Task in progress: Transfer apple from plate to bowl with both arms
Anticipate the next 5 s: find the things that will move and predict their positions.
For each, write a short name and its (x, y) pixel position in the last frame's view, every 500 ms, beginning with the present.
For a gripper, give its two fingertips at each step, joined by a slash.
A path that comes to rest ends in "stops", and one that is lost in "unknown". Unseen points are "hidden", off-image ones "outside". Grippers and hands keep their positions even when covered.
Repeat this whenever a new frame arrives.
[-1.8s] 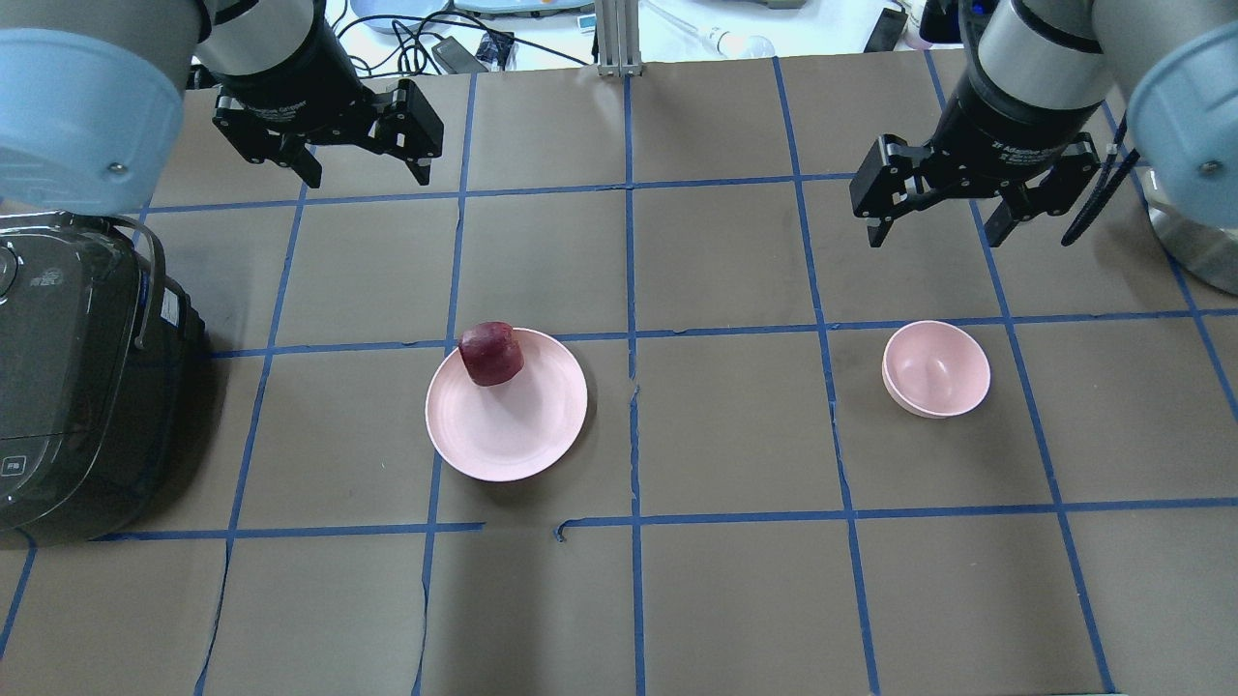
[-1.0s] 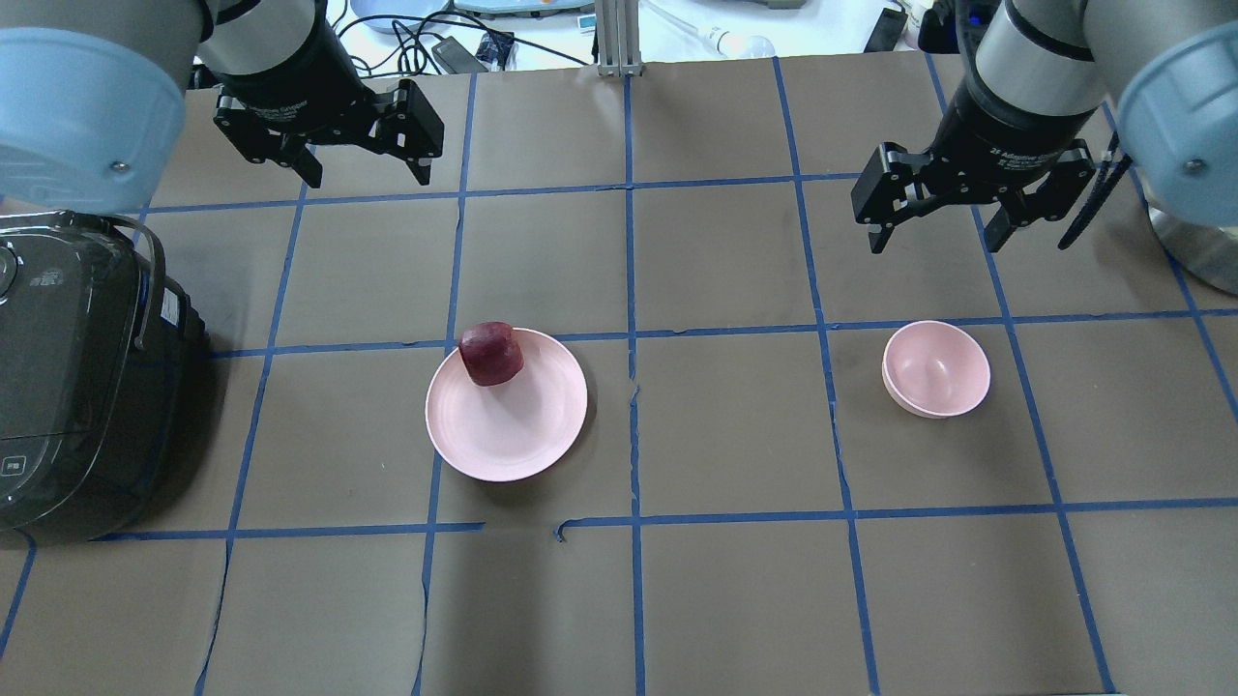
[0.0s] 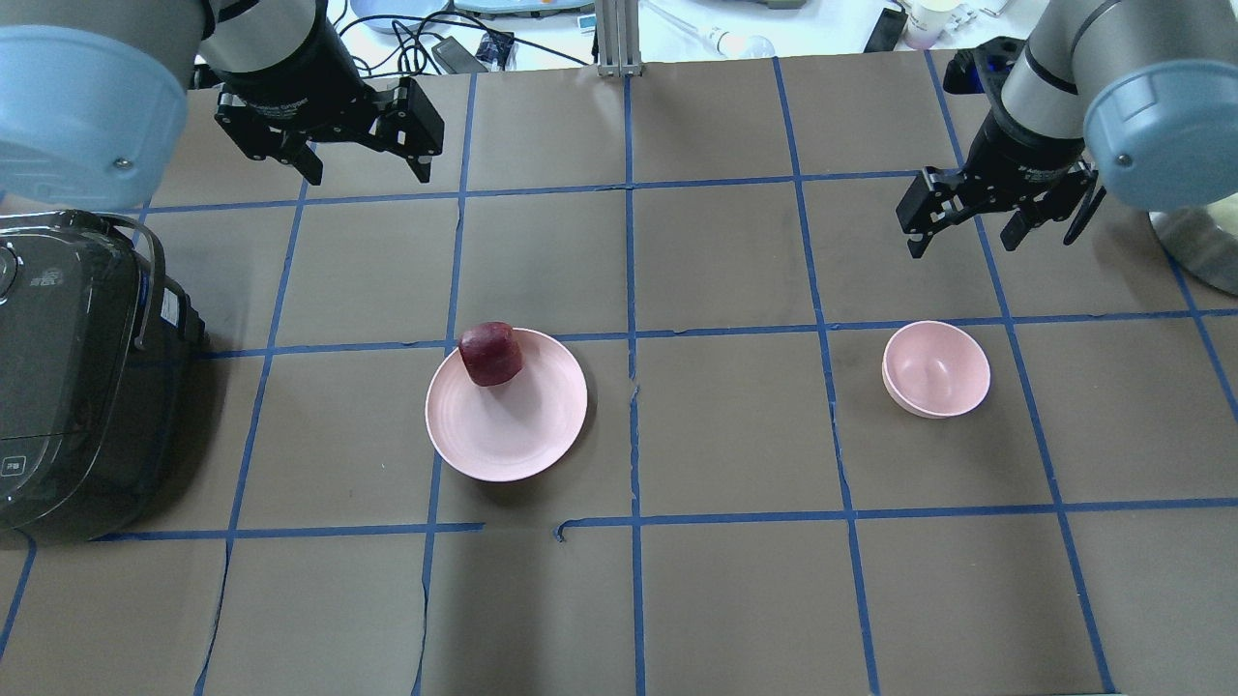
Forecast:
red apple: (491, 354) (491, 354) (491, 354) (491, 354) (491, 354) (491, 354) (491, 354) (490, 352) (483, 340) (466, 310) (510, 286)
small pink bowl: (936, 369) (936, 369) (936, 369) (936, 369) (936, 369) (935, 365) (919, 349) (842, 338) (756, 348) (749, 360) (749, 362)
robot's left gripper: (324, 177)/(423, 173) (323, 175)/(422, 171) (329, 181)/(427, 178) (361, 225)/(451, 220) (404, 303)/(483, 289) (443, 338)/(515, 322) (454, 357)/(522, 341) (466, 362)/(522, 348) (459, 345)/(514, 333) (440, 316)/(497, 303) (471, 300)/(529, 286)
robot's right gripper: (915, 249)/(1001, 242) (919, 282)/(997, 274) (932, 303)/(1006, 293) (950, 332)/(1020, 321) (941, 351)/(1006, 342) (959, 361)/(977, 358) (968, 344)/(971, 344) (879, 333)/(881, 333) (796, 349)/(799, 349) (791, 355)/(796, 355) (774, 347)/(823, 346)

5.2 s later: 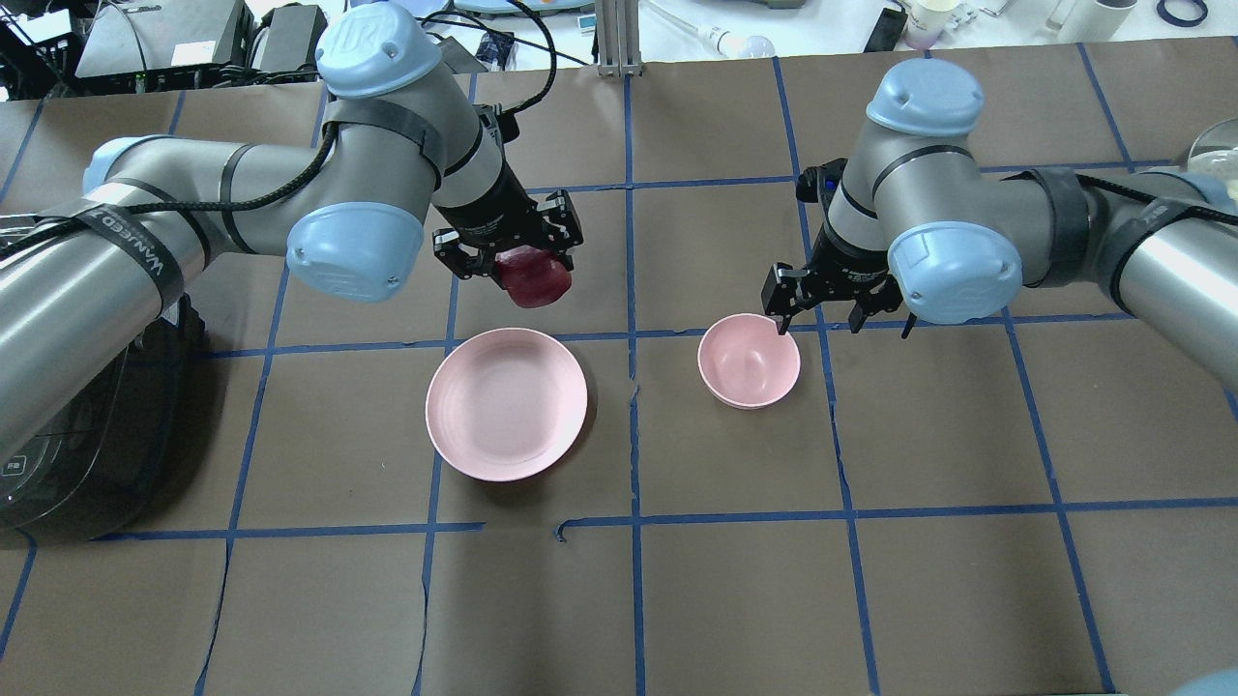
red apple: (534, 275) (630, 279) (708, 300) (745, 325) (753, 340) (754, 349) (751, 353) stops
robot's left gripper: (508, 283)/(566, 265) (605, 285)/(664, 264) (690, 304)/(747, 281) (717, 331)/(774, 309) (726, 346)/(783, 325) (721, 350)/(790, 325) (719, 338)/(792, 312) (643, 308)/(722, 291) (465, 274)/(555, 268) (294, 231)/(398, 216) (293, 191)/(393, 176)
robot's right gripper: (782, 329)/(847, 328) (831, 282)/(912, 282) (891, 211)/(990, 207) (906, 174)/(1012, 170) (916, 169)/(1023, 165) (927, 167)/(1037, 161) (923, 165)/(1033, 158) (906, 166)/(1017, 158) (857, 166)/(964, 155) (848, 166)/(954, 155) (848, 165)/(954, 154)

